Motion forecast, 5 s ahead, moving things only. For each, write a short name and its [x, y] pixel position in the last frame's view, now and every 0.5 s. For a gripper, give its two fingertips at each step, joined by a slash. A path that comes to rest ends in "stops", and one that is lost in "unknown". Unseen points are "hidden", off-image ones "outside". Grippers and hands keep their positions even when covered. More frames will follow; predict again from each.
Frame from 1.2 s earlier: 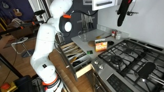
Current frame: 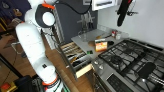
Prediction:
slender metal utensil: hidden hidden hidden hidden [79, 10] [79, 12] [78, 15] [79, 20] [81, 25] [83, 26] [84, 29]
gripper: outside outside outside outside [79, 3]/[77, 3] [77, 10]/[76, 10] [78, 10]/[77, 11] [78, 17]/[77, 17] [82, 21]/[81, 21] [83, 21]/[82, 22] [84, 25]/[83, 25]

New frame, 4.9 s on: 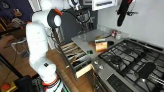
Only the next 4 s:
slender metal utensil: [84, 29] [84, 31] [84, 33] [84, 34] [85, 35] stops
gripper: [84, 25]/[83, 25] [84, 26]/[83, 27] [84, 28]/[83, 28] [84, 29]/[83, 29] [84, 29]/[83, 29] [84, 30]/[83, 30] [86, 29]/[82, 30] [86, 25]/[80, 27] [82, 19]/[75, 19]

